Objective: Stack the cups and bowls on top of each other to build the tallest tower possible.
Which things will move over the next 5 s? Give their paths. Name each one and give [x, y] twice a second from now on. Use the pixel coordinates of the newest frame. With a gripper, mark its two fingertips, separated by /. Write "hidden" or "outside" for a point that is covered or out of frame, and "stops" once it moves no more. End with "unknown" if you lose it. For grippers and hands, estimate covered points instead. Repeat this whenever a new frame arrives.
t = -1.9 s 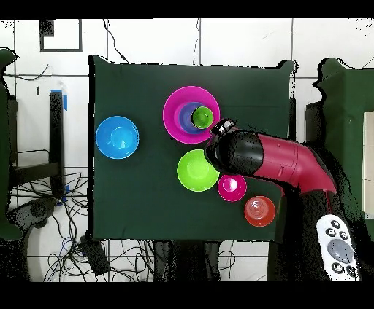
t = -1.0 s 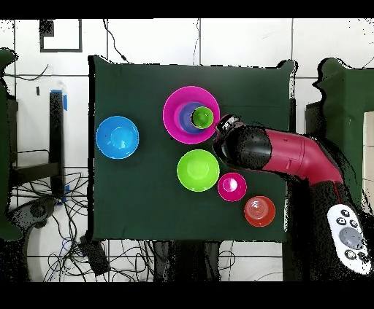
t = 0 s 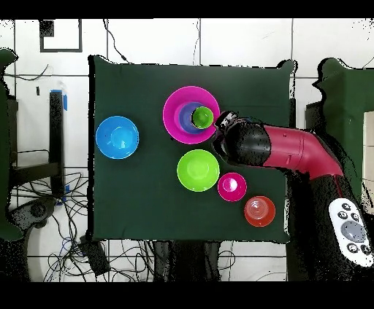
dark blue cup: [236, 141] [237, 142] [238, 147] [233, 157] [228, 167] [228, 173] [231, 176] [236, 178] [240, 180] stops
gripper: [236, 124]/[236, 124] [236, 127]/[236, 127] [237, 131]/[237, 131] [232, 143]/[232, 143] [226, 155]/[226, 155] [223, 164]/[223, 164] [226, 166]/[226, 166] [230, 171]/[230, 171] [236, 174]/[236, 174] stops

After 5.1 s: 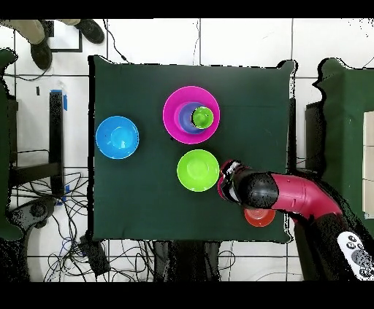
dark blue cup: [241, 181] [238, 185] [235, 192] [240, 199] [247, 203] [243, 199] [233, 187] stops
gripper: [236, 171]/[236, 171] [232, 175]/[232, 175] [227, 183]/[227, 183] [230, 192]/[230, 192] [237, 196]/[237, 196] [233, 191]/[239, 197] [231, 190]/[239, 198] [230, 190]/[238, 198] [224, 181]/[233, 189] [226, 166]/[235, 174] [232, 158]/[241, 166]

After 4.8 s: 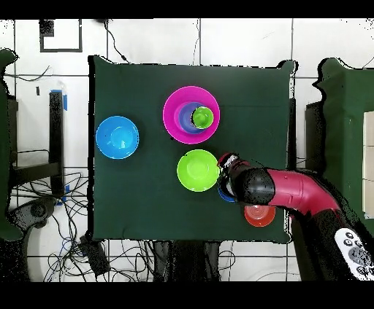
gripper: [230, 160]/[239, 168] [232, 158]/[240, 166] [229, 155]/[235, 164] [230, 152]/[235, 162] [234, 155]/[239, 165] [242, 158]/[246, 168] [245, 163]/[249, 173] [239, 169]/[242, 180] [235, 169]/[238, 179] [232, 172]/[235, 182] [226, 173]/[229, 183]

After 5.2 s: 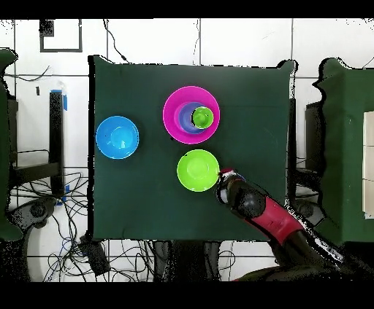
dark blue cup: [233, 187] [233, 187] [233, 187] [233, 187] [233, 188] [234, 188] [235, 189] [236, 189] [237, 186] [238, 177] [237, 171]
small pink cup: [232, 187] [232, 187] [232, 187] [232, 187] [232, 188] [233, 188] [234, 189] [235, 189] [237, 186] [237, 177] [236, 171]
gripper: [225, 173]/[228, 183] [223, 171]/[226, 181] [226, 172]/[228, 181] [227, 172]/[229, 182] [227, 173]/[230, 183] [226, 176]/[228, 186] [228, 177]/[229, 183] [229, 177]/[230, 183] [232, 176]/[233, 180] [232, 165]/[233, 165] [231, 156]/[231, 156]

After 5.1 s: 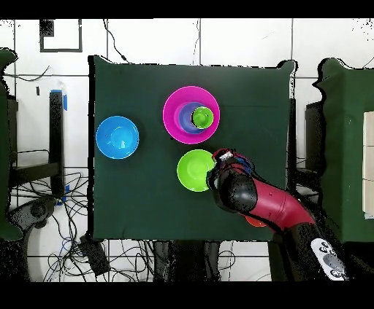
dark blue cup: [237, 170] [231, 168] [226, 160] [225, 151] [226, 145] [221, 144] [217, 144] [216, 143] [214, 143] [214, 142] [216, 141]
small pink cup: [236, 170] [231, 168] [225, 160] [225, 151] [225, 145] [220, 144] [216, 144] [215, 143] [213, 143] [213, 142] [215, 141]
gripper: [230, 156]/[230, 156] [222, 156]/[222, 156] [214, 148]/[214, 148] [216, 135]/[216, 135] [217, 130]/[217, 131] [213, 132]/[213, 132] [207, 133]/[207, 133] [206, 132]/[207, 133] [205, 134]/[205, 134] [203, 135]/[203, 135] [206, 133]/[206, 133]

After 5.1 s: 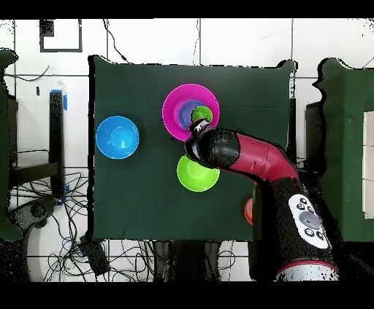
dark blue cup: [216, 141] [219, 133] [220, 123] [215, 117] [210, 118] [208, 120] [207, 120] [204, 119] [198, 118] stops
small pink cup: [216, 141] [219, 133] [220, 123] [214, 117] [210, 118] [208, 120] [206, 120] [204, 119] [197, 118] stops
gripper: [206, 133]/[206, 133] [211, 124]/[211, 124] [215, 111]/[215, 111] [209, 104]/[209, 104] [204, 107]/[204, 108] [203, 110]/[203, 111] [201, 113]/[202, 113] [198, 107]/[205, 117] [192, 105]/[200, 115] [191, 106]/[199, 115] [196, 108]/[204, 117]

